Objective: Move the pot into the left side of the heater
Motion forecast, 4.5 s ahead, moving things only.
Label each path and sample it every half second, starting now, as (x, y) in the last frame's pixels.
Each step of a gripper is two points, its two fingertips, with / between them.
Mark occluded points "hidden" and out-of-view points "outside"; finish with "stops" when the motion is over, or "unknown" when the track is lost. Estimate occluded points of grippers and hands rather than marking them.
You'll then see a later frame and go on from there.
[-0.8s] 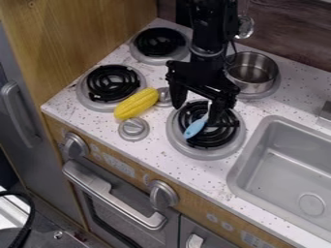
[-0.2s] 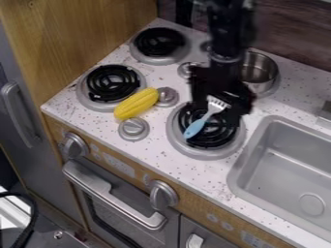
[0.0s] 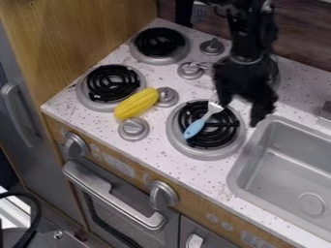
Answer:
small steel pot: (248, 72) (248, 72) (248, 72) (247, 72) (242, 72) (215, 50) (157, 47) (143, 55) (129, 63) (115, 71)
black robot gripper: (223, 106)/(253, 126) (260, 83)/(284, 106) (259, 73)/(280, 92) (255, 74)/(271, 90) (255, 80)/(263, 92) (235, 59)/(240, 67) (180, 49)/(185, 56) (165, 55)/(175, 62) (149, 61)/(165, 67) (133, 67)/(156, 73)

